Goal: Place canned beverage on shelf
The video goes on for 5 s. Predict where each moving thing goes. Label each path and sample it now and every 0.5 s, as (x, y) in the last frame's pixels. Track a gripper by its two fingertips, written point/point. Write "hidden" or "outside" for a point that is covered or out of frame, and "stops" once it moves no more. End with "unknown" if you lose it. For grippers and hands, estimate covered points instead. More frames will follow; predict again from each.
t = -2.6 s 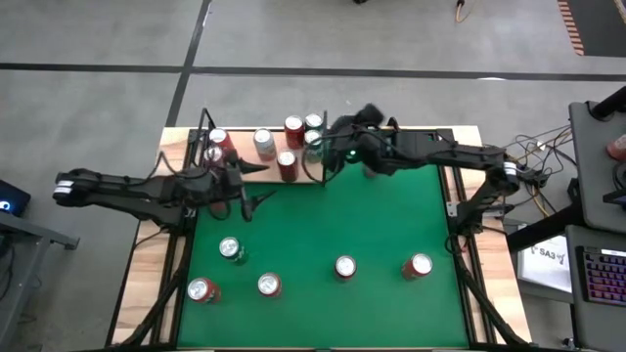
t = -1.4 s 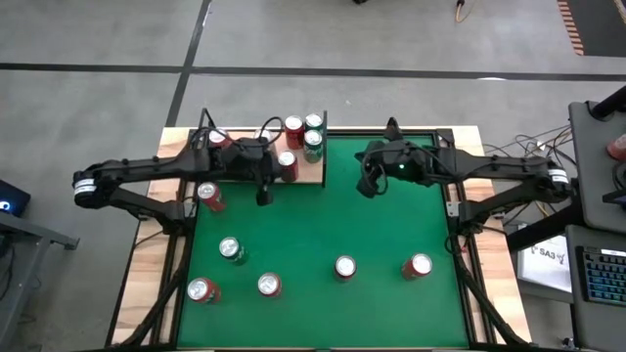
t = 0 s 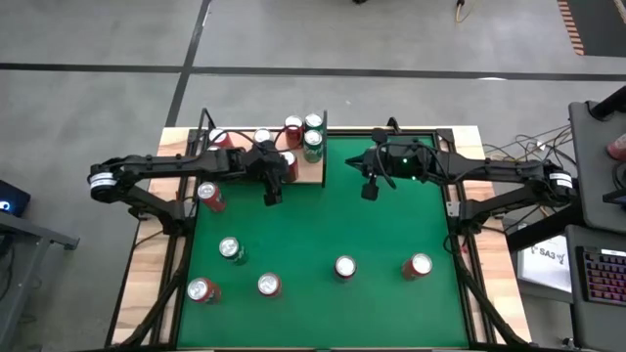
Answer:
dark red soda can: (289, 166) (289, 166) (290, 165) (292, 163) (292, 162) (292, 160) (292, 156) (292, 154) stops
robot's left gripper: (287, 174)/(287, 174) (283, 174)/(283, 174) (281, 166)/(281, 166) (282, 164)/(282, 164) (283, 168)/(283, 168) (290, 171)/(290, 171) (290, 162)/(290, 162) (292, 158)/(292, 158) (290, 158)/(290, 158) (289, 154)/(289, 154) (296, 164)/(296, 164)

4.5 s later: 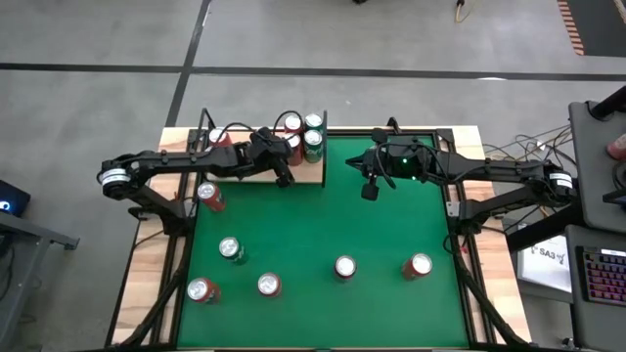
robot's left gripper: (289, 154)/(289, 154) (296, 164)/(296, 164) (299, 137)/(299, 137) (297, 143)/(297, 143) (295, 145)/(295, 145) (296, 145)/(296, 145) (285, 155)/(285, 155) (285, 183)/(285, 183) (292, 165)/(292, 165) (295, 164)/(295, 164) (296, 159)/(296, 159)

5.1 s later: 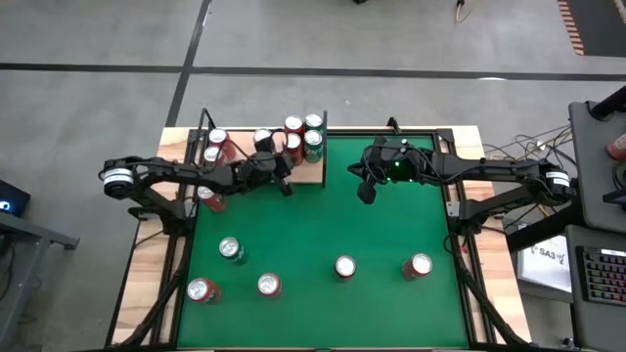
robot's left gripper: (296, 158)/(296, 158) (297, 158)/(297, 158) (288, 164)/(288, 164) (288, 157)/(288, 157) (287, 151)/(287, 151) (288, 150)/(288, 150) (289, 148)/(289, 148) (287, 148)/(287, 148) stops

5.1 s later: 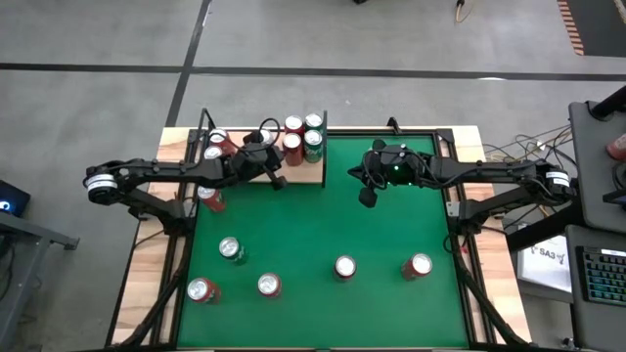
silver and pink soda can: hidden hidden hidden (374, 163) (374, 163) (374, 163) (374, 163) (374, 163) (374, 163) (365, 156) (357, 149)
robot's left gripper: (286, 153)/(286, 153) (289, 150)/(289, 150) (280, 147)/(280, 147) (251, 141)/(251, 141) (250, 145)/(250, 145) (249, 146)/(249, 146) (250, 146)/(250, 146) (251, 146)/(251, 146) (251, 146)/(251, 146) (252, 147)/(252, 147) (266, 159)/(266, 159)
robot's right gripper: (347, 172)/(347, 172) (347, 172)/(347, 172) (343, 165)/(343, 165) (358, 148)/(358, 148) (376, 161)/(376, 161) (375, 159)/(377, 158) (370, 158)/(386, 152) (366, 157)/(385, 149) (366, 161)/(380, 154) (371, 151)/(386, 144) (363, 149)/(377, 137)

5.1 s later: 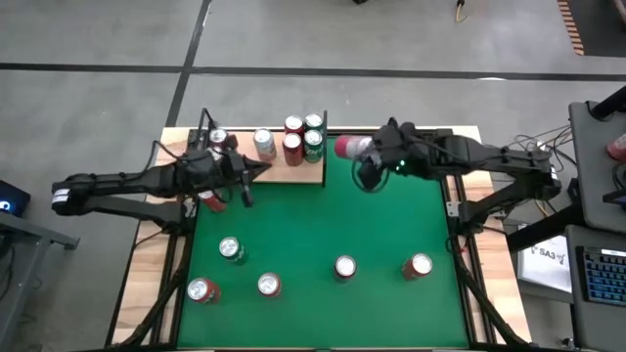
silver and pink soda can: (355, 148) (341, 154) (327, 160) (313, 166) (306, 169) (306, 171) (293, 177) (286, 179) (282, 180) stops
robot's left gripper: (272, 164)/(272, 164) (280, 169)/(280, 169) (295, 177)/(298, 190) (299, 160)/(309, 184) (298, 155)/(309, 176) (298, 158)/(308, 176) (286, 168)/(297, 185) (278, 174)/(290, 189) stops
robot's right gripper: (358, 154)/(372, 140) (332, 174)/(343, 158) (318, 177)/(329, 161) (318, 175)/(329, 160) (309, 177)/(319, 162) (306, 180)/(320, 159) (320, 170)/(334, 147) (332, 168)/(346, 145) (312, 182)/(323, 157) (288, 193)/(297, 166) (273, 190)/(282, 165)

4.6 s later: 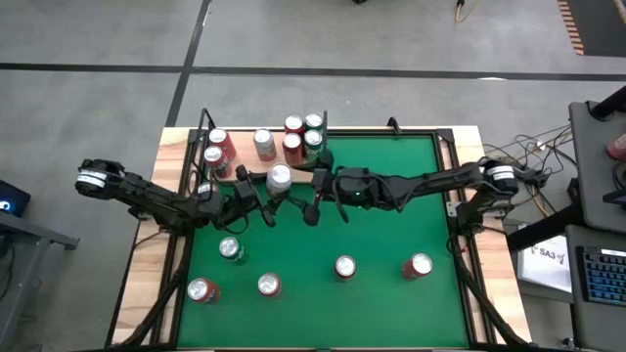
silver and pink soda can: (279, 181) (280, 181) (281, 182) (289, 172) (284, 171) (275, 174) (269, 173) (266, 170) (262, 167) stops
robot's left gripper: (279, 172)/(289, 188) (279, 172)/(289, 189) (278, 171)/(290, 191) (269, 163)/(281, 184) (248, 145)/(263, 168) (227, 133)/(246, 151) (215, 132)/(234, 150) stops
robot's right gripper: (284, 194)/(292, 167) (274, 188)/(282, 166) (275, 187)/(282, 168) (284, 175)/(291, 156) (286, 172)/(294, 154) (271, 177)/(280, 159) (255, 178)/(264, 162) (246, 179)/(256, 163) (252, 168)/(264, 155) (256, 160)/(269, 149) (257, 158)/(270, 148)

